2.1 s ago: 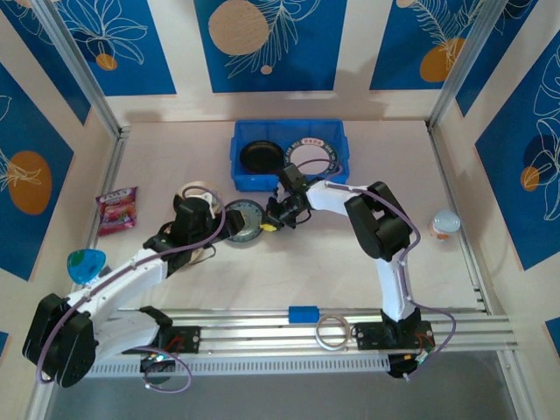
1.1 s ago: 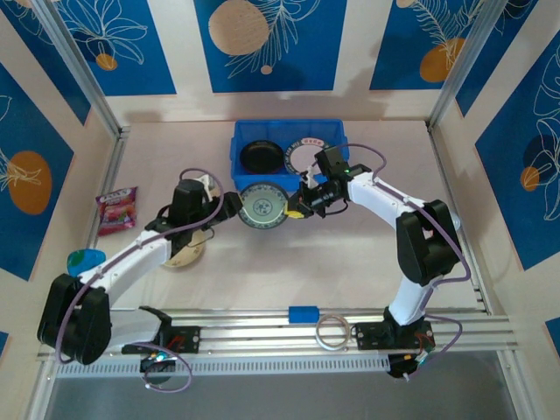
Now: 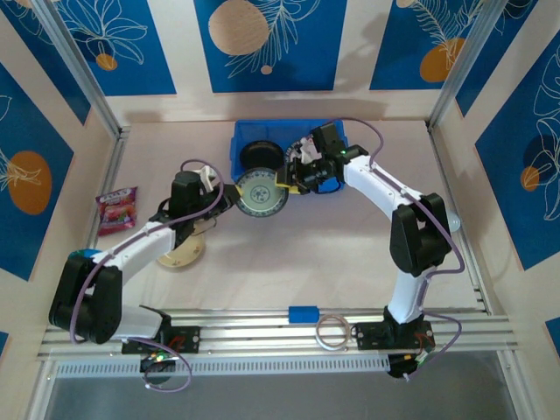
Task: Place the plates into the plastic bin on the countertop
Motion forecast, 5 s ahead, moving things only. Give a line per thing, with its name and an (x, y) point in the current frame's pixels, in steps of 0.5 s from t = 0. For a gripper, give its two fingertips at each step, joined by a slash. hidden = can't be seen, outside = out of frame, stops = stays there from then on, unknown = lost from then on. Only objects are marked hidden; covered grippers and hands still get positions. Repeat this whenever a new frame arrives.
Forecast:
green patterned plate: (262, 192) (259, 187) (259, 172) (265, 142) (268, 144) (266, 150) (265, 155) stops
robot's left gripper: (239, 192)/(239, 191) (239, 190)/(240, 189) (226, 183)/(239, 172) (204, 181)/(219, 169) (202, 184)/(217, 173) (202, 191)/(217, 179) (202, 192)/(217, 180) (203, 193)/(217, 182) (202, 195)/(217, 182) (198, 197)/(213, 185) (195, 200)/(211, 189)
robot's right gripper: (277, 184)/(284, 188) (279, 180)/(282, 181) (281, 167)/(281, 167) (287, 137)/(288, 137) (289, 141)/(289, 141) (282, 148)/(283, 148) (279, 148)/(287, 151) (273, 152)/(284, 155) (272, 148)/(286, 152) (275, 142)/(290, 144) (247, 161)/(262, 161)

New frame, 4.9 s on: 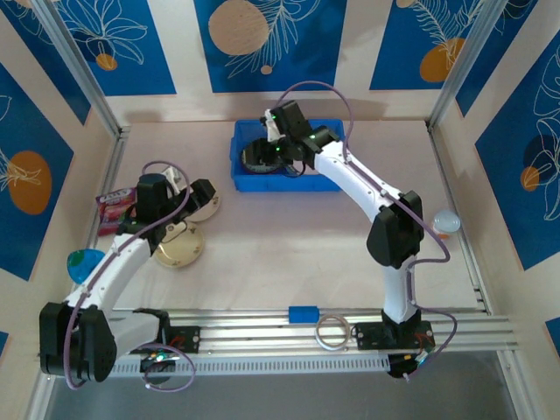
cream floral plate: (179, 244) (179, 244) (179, 244) (179, 244) (179, 244) (178, 244) (179, 245) (181, 245) (194, 240) (226, 224) (248, 206)
robot's left gripper: (195, 199)/(211, 187) (189, 199)/(206, 188) (182, 201)/(200, 189) (177, 207)/(194, 194) (178, 211)/(194, 198) (182, 212)/(197, 200) (181, 215)/(195, 202) (181, 216)/(195, 203) (179, 211)/(193, 198) (182, 197)/(195, 186) (219, 194)/(230, 187)
robot's right gripper: (250, 157)/(265, 157) (231, 188)/(242, 188) (221, 211)/(226, 211) (205, 237)/(212, 238) (204, 242)/(213, 243) (200, 241)/(208, 241) (200, 240)/(206, 241) (202, 241)/(203, 241) (212, 245)/(212, 245) (245, 228)/(245, 228) (280, 203)/(280, 204)

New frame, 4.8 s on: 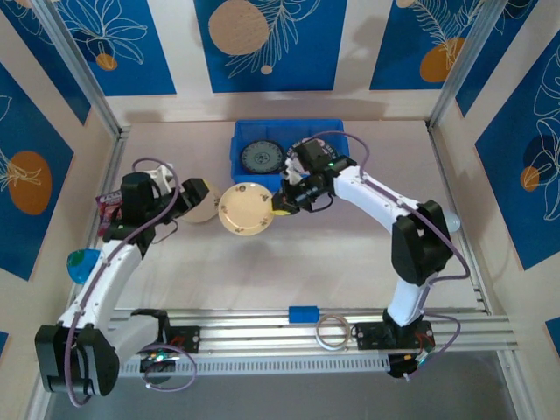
cream floral plate: (247, 209) (252, 200) (257, 190) (259, 172) (260, 141) (267, 146) (264, 152) stops
robot's left gripper: (196, 195)/(208, 186) (232, 193)/(239, 188) (241, 181)/(241, 181) (239, 179)/(246, 174) (226, 177)/(245, 166) (212, 177)/(232, 165) (212, 181)/(232, 170) (212, 184)/(232, 173) (212, 186)/(232, 174) (211, 188)/(232, 176) (201, 201)/(223, 188)
robot's right gripper: (272, 212)/(272, 212) (283, 201)/(283, 201) (282, 189)/(286, 191) (282, 173)/(282, 173) (283, 137)/(284, 138) (291, 144)/(292, 144) (284, 150)/(285, 151) (280, 149)/(286, 151) (276, 152)/(284, 154) (277, 152)/(290, 154) (278, 136)/(292, 137)

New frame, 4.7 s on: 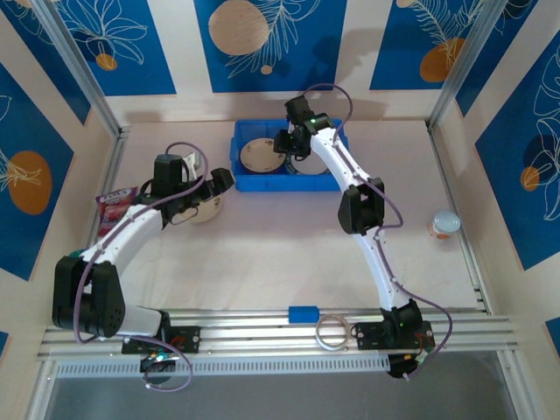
cream plate with dark sticker: (200, 202) (200, 202) (200, 202) (200, 202) (200, 202) (200, 202) (200, 202) (202, 198) (192, 193) (203, 174) (220, 176)
robot's left gripper: (210, 191)/(231, 179) (197, 206)/(220, 191) (174, 218)/(195, 202) (168, 220)/(184, 206) (177, 223)/(188, 211) (181, 222)/(189, 214) (183, 220)/(187, 215) (184, 210)/(186, 209) (169, 204)/(170, 203) (184, 184)/(184, 183) (211, 186)/(212, 186)
robot's right gripper: (280, 149)/(292, 151) (270, 138)/(284, 137) (269, 147)/(282, 146) (261, 149)/(275, 149) (260, 156)/(268, 159) (261, 157)/(267, 159) (262, 158)/(265, 159) (259, 161)/(261, 162) (250, 169)/(254, 170) (245, 168)/(256, 169) (249, 166)/(259, 168)

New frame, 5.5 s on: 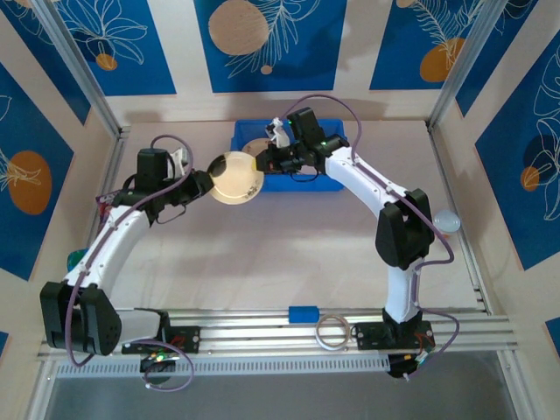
cream plate with dark sticker: (235, 178) (259, 144) (264, 145) (264, 150) (264, 153) stops
robot's left gripper: (209, 185)/(214, 182) (213, 191)/(236, 182) (224, 195)/(247, 187) (225, 194)/(248, 186) (224, 195)/(248, 187) (225, 197)/(248, 188) (225, 197)/(248, 189) (225, 198)/(249, 190) (225, 199)/(248, 191) (214, 189)/(241, 184) (190, 189)/(221, 188)
robot's right gripper: (255, 167)/(256, 167) (279, 142)/(280, 142) (285, 142)/(285, 142) (283, 147)/(283, 148) (279, 148)/(284, 150) (279, 150)/(288, 153) (278, 151)/(288, 154) (278, 154)/(288, 157) (277, 157)/(287, 159) (283, 137)/(296, 140) (303, 174)/(333, 172)

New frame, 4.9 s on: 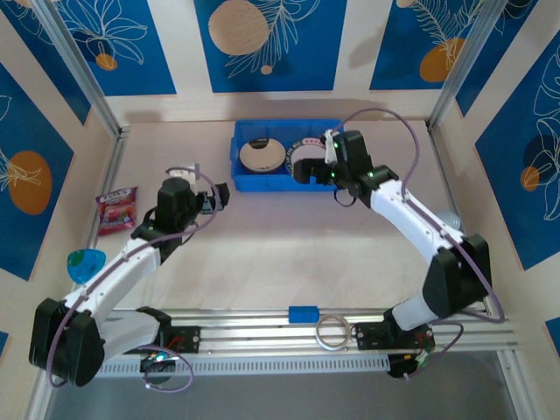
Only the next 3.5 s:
robot's left gripper: (192, 188)/(222, 185) (172, 195)/(206, 197) (155, 211)/(190, 211) (147, 219)/(180, 216) (159, 207)/(190, 206) (162, 203)/(192, 203) stops
robot's right gripper: (299, 169)/(328, 168) (316, 189)/(347, 182) (319, 186)/(351, 180) (335, 196)/(366, 192) (356, 200)/(387, 201) (355, 200)/(384, 200) (357, 196)/(386, 196) (357, 196)/(385, 196)

